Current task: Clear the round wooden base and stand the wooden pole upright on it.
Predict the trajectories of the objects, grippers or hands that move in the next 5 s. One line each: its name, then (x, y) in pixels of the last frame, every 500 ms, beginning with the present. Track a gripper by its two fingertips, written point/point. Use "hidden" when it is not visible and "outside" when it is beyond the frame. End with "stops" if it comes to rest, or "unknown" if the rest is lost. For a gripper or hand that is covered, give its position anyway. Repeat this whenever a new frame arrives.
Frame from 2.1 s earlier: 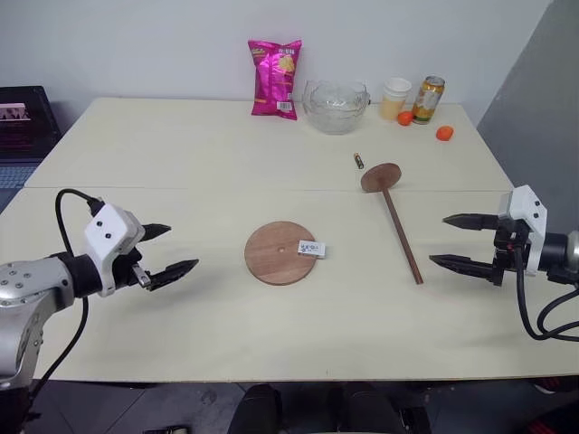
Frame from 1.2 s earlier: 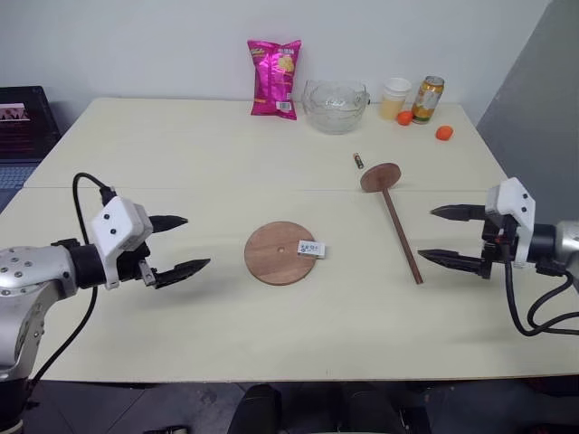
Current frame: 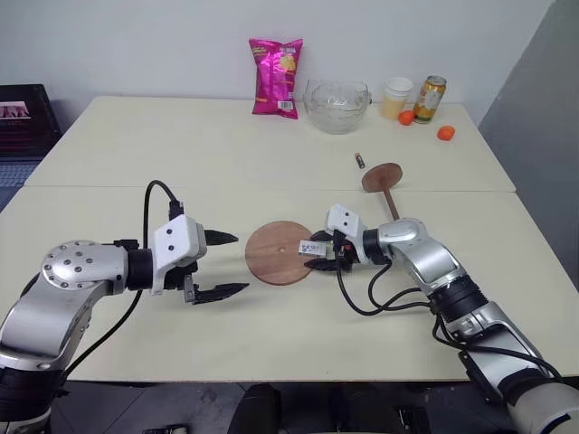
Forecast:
small white eraser: (312, 249) (315, 247) (440, 201) hidden hidden hidden (474, 231) hidden hidden (474, 231) hidden
wooden pole with disc top: (393, 208) (394, 209) (394, 209) (389, 207) (389, 207) (389, 207) (386, 206) (389, 206) (392, 206) (390, 198) (340, 132)
left gripper: (239, 240)/(250, 284) (246, 231)/(259, 276) (321, 199)/(335, 248) (353, 203)/(362, 252) (346, 201)/(356, 249) (289, 220)/(299, 261) (265, 222)/(281, 263) (263, 226)/(281, 265) (269, 230)/(287, 269) (261, 232)/(278, 271) (190, 218)/(218, 252)
right gripper: (308, 239)/(304, 264) (311, 239)/(308, 252) (434, 196)/(430, 202) (471, 225)/(471, 233) (489, 207)/(460, 211) (432, 195)/(401, 212) (407, 192)/(379, 210) (401, 205)/(383, 217) (395, 219)/(387, 226) (394, 207)/(385, 213) (340, 171)/(335, 178)

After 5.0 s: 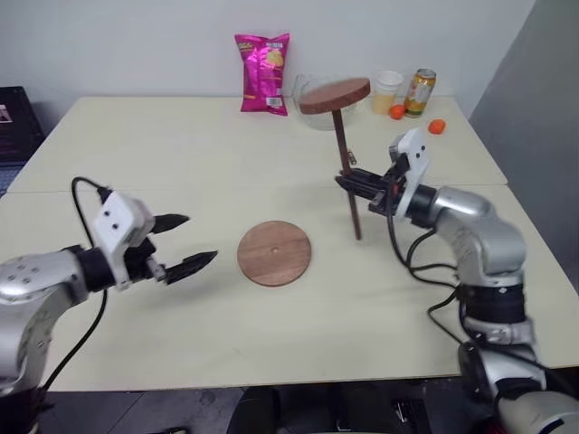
wooden pole with disc top: (340, 132) (279, 137) (255, 156) (256, 166) (255, 171) (261, 175) (250, 171) (259, 179) (259, 184) (259, 181) (259, 177)
left gripper: (190, 218)/(218, 252) (198, 234)/(224, 269) (212, 242)/(232, 280) stops
right gripper: (340, 171)/(335, 178) (271, 174)/(265, 182) (254, 189)/(249, 196) (256, 196)/(250, 205) (256, 200)/(250, 208) (260, 202)/(254, 210) (254, 200)/(249, 208) (260, 206)/(254, 213) (260, 210)/(255, 217) (270, 214)/(258, 231) (284, 219)/(262, 250)

